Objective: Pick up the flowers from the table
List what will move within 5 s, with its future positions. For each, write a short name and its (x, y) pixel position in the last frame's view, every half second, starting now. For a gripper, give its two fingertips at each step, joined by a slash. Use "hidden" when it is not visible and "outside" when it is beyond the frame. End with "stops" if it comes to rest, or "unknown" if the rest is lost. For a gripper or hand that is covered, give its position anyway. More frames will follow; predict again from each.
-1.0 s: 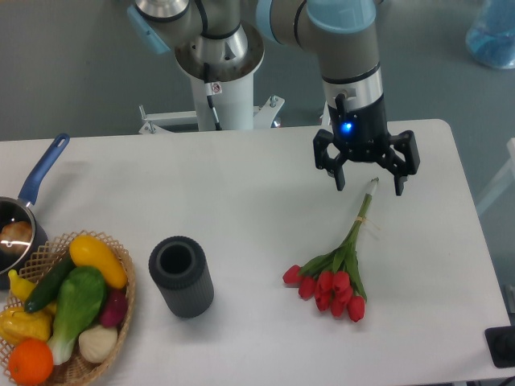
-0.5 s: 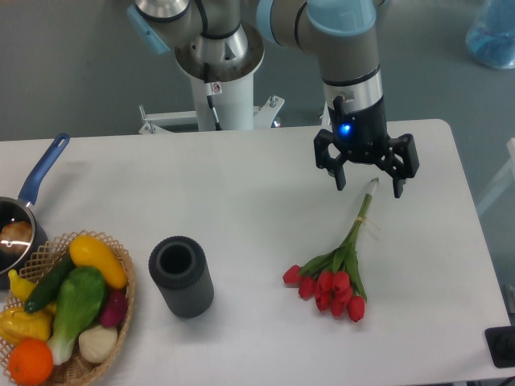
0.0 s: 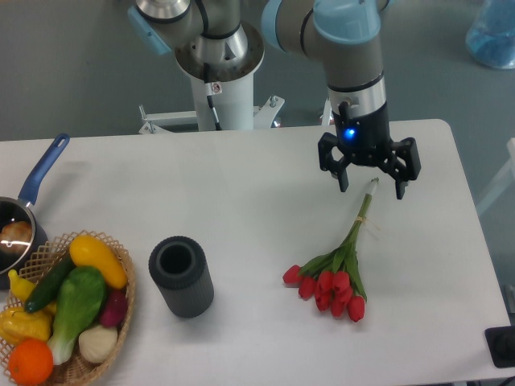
gripper: (398, 196)/(346, 189) (404, 200)/(355, 193) (397, 200)/(350, 191) (393, 201)/(346, 191) (408, 192)/(360, 184) (417, 185)/(371, 174) (410, 186)/(369, 170) (394, 204)/(352, 191) (374, 232)/(334, 217) (367, 243)/(328, 227) (369, 253)/(330, 236)

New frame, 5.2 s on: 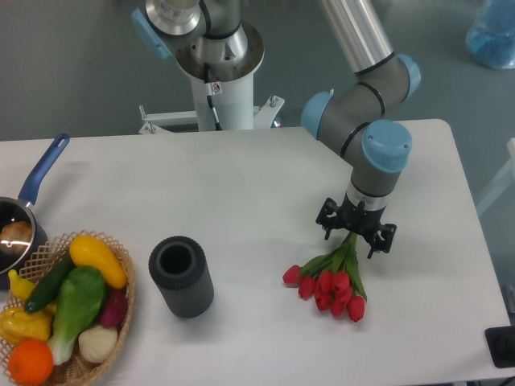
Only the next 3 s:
bouquet of red tulips: (336, 269) (335, 270) (337, 272) (342, 276) (347, 279) stops
gripper: (369, 254)/(330, 237) (364, 258)/(328, 242) (356, 260)/(334, 250) (357, 261)/(343, 255) (369, 259)/(354, 253) (362, 254)/(345, 249) (360, 254)/(340, 250)

